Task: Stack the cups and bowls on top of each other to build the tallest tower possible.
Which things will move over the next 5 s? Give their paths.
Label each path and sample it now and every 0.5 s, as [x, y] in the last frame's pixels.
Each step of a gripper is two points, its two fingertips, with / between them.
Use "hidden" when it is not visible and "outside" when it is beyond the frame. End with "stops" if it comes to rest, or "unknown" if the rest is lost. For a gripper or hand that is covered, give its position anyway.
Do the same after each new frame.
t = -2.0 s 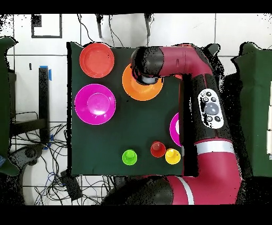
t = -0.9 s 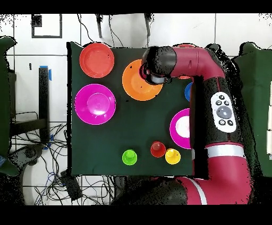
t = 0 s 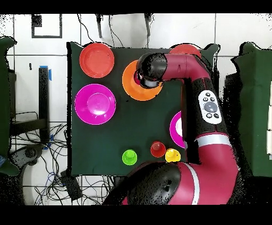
small magenta cup: [142, 78] [140, 80] [138, 81] stops
gripper: [150, 78]/[150, 78] [147, 81]/[147, 81] [144, 82]/[145, 83] [139, 80]/[147, 81] [135, 79]/[143, 80] [131, 75]/[139, 75] [144, 68]/[146, 68] [149, 67]/[149, 67] [147, 67]/[150, 67] [144, 66]/[153, 67] [146, 64]/[154, 66]

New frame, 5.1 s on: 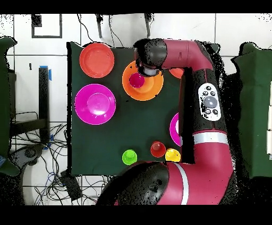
gripper: [146, 65]/[154, 66] [144, 66]/[153, 67] [144, 66]/[152, 67] [142, 68]/[150, 69] [139, 75]/[147, 76] [136, 80]/[144, 81] [136, 82]/[144, 83] [139, 83]/[142, 84] [141, 83]/[141, 83] stops

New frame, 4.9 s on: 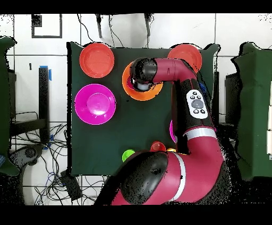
small magenta cup: [135, 82] [135, 82] [136, 82] [136, 82] [137, 80] [140, 79] [143, 77] stops
gripper: [142, 83]/[142, 83] [142, 83]/[142, 83] [142, 83]/[142, 83] [143, 83]/[143, 83] [144, 81]/[144, 81] [147, 79]/[147, 79] [145, 78]/[152, 80] [145, 78]/[153, 79] [149, 78]/[157, 80] [156, 70]/[164, 72] [166, 67]/[175, 69]

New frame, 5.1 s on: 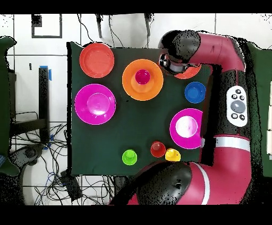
gripper: [168, 67]/[177, 68] [178, 64]/[187, 66] [176, 65]/[185, 67] [175, 67]/[183, 68] [174, 67]/[183, 69] [173, 69]/[181, 70] [173, 72]/[182, 73] [173, 74]/[181, 75] [174, 75]/[183, 76] [181, 77]/[189, 79] [183, 79]/[191, 80]

